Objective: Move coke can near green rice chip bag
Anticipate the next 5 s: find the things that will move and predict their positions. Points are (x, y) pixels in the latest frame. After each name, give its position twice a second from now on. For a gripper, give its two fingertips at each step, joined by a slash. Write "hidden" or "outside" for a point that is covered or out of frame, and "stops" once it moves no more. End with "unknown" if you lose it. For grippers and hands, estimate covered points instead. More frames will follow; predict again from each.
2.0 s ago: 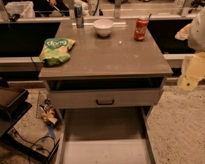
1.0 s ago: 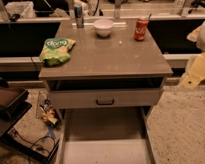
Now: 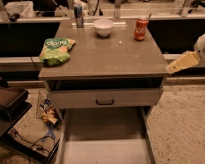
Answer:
yellow-fingered robot gripper: (167, 70)/(171, 65) (158, 61)/(163, 56) (152, 52)/(157, 48) (149, 44)/(154, 41) (146, 36)/(150, 33) (138, 34)/(143, 31) (131, 33)/(136, 30) (134, 22)/(139, 20) (144, 8)/(156, 2) (140, 11)/(148, 7) (138, 12)/(144, 10)

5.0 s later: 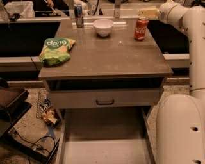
red coke can: (141, 29) (141, 29) (141, 29) (142, 28) (143, 27) (143, 27) (143, 26) (143, 19) (149, 9) (135, 19) (117, 31)
yellow-fingered robot gripper: (138, 12)/(144, 10) (135, 18)/(141, 16) (133, 23)/(139, 21) (134, 27)/(140, 24) (136, 28)/(146, 22) (137, 28)/(146, 22) (136, 28)/(145, 22) (136, 21)/(146, 15) (141, 9)/(152, 4) (126, 20)/(138, 14) (109, 33)/(119, 26)

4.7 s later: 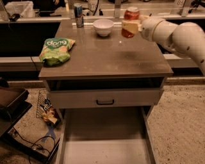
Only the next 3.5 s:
red coke can: (130, 22) (111, 35) (91, 48) (83, 51) stops
yellow-fingered robot gripper: (122, 24)/(133, 18) (103, 38)/(112, 30) (85, 52)/(91, 42) (77, 55)/(84, 44) (75, 55)/(82, 45) stops

